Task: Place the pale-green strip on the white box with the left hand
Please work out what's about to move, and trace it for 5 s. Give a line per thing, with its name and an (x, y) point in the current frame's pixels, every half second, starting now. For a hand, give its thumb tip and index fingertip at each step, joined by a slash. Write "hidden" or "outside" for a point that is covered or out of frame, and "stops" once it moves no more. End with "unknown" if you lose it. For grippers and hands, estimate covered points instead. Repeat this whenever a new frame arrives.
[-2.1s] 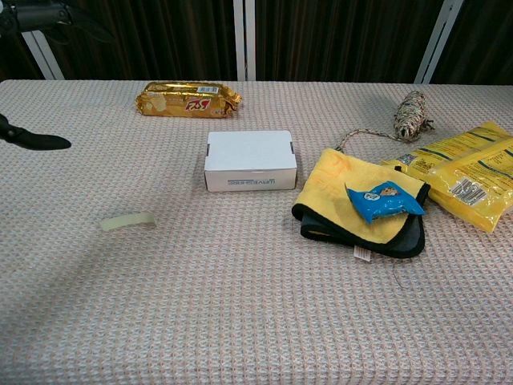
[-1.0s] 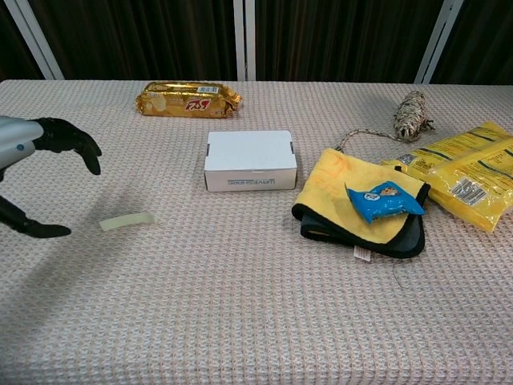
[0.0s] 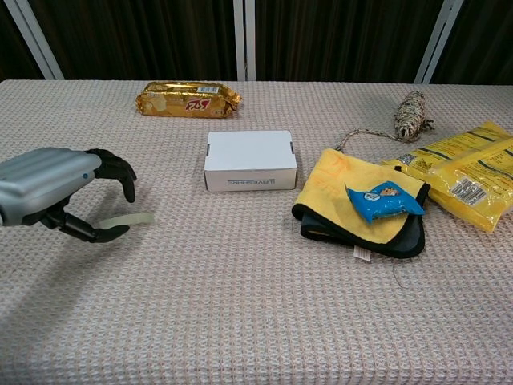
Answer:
pale-green strip: (127, 221) (127, 221) (127, 221) (127, 220) (128, 219) (128, 215) (135, 191) (172, 140) (213, 132) (240, 144) (252, 146)
left robot hand: (129, 227)/(131, 201) (132, 226)/(134, 207) (131, 226)/(133, 211) (127, 227)/(131, 214) (131, 225)/(135, 213) (134, 216)/(134, 211) (141, 192)/(141, 188) (178, 143)/(179, 139) (214, 134)/(216, 129) (240, 144)/(241, 139) (251, 144)/(255, 140)

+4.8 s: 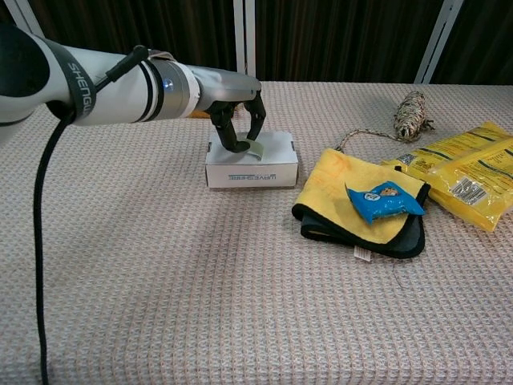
left robot hand: (249, 145)/(250, 140) (253, 143)/(263, 139) (251, 135)/(267, 126) (214, 127)/(236, 92) (81, 128)/(97, 59) outside outside outside outside outside outside
right robot hand: outside outside outside outside (480, 96)/(439, 18) (395, 112)/(354, 69) (310, 141)/(273, 124) (295, 159)/(261, 143) (295, 170)/(264, 159) (295, 171)/(266, 162) (299, 163)/(270, 155)

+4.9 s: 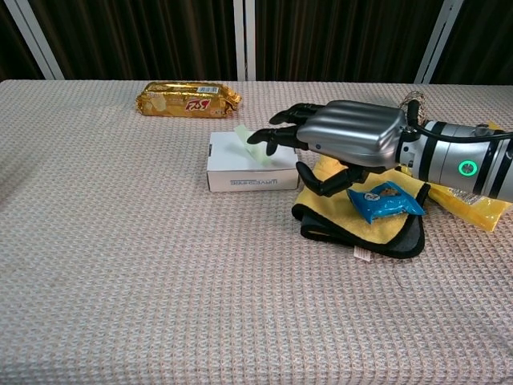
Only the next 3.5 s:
right robot hand: (298, 163)/(269, 155) (304, 165)/(275, 157) (300, 170)/(271, 162) (297, 172)/(268, 166) (295, 164)/(265, 156) (294, 163)/(267, 156) (284, 166)/(256, 157) (287, 154)/(252, 137)

